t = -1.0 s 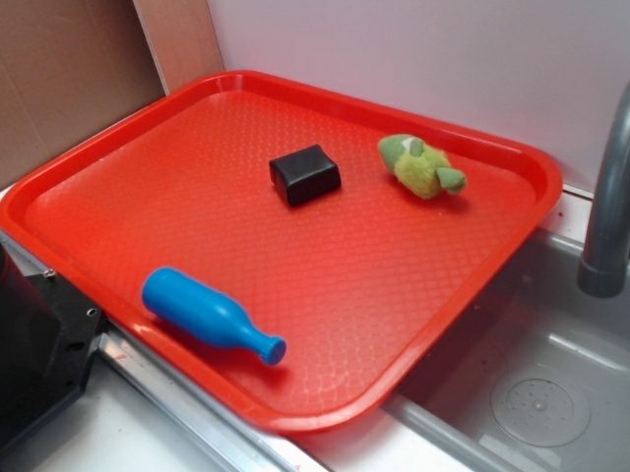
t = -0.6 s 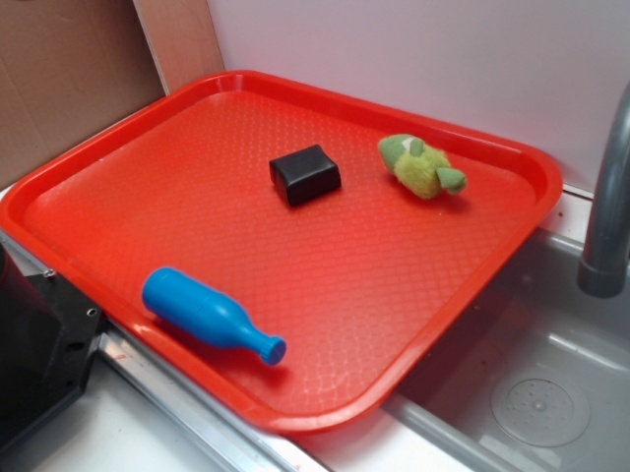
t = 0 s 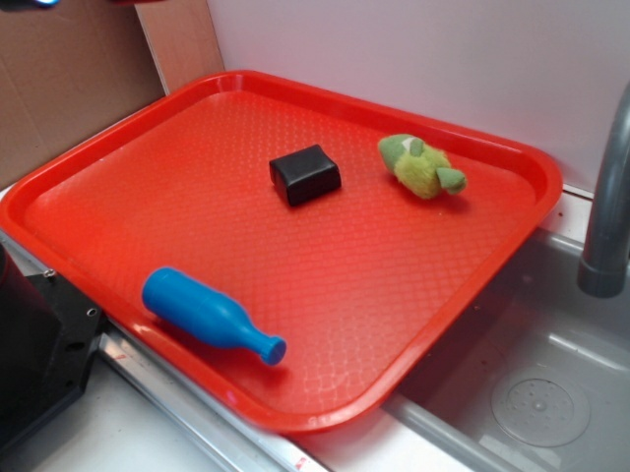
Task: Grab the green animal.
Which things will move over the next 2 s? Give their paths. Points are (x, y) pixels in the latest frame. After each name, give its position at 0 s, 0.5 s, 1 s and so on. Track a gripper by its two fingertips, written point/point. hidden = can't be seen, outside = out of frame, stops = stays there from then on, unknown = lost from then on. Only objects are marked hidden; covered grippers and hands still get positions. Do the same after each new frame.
robot's right gripper: (54, 11)/(142, 5) (210, 62)/(298, 23) (333, 134)/(407, 97) (383, 176)/(448, 150) (396, 183)/(438, 169)

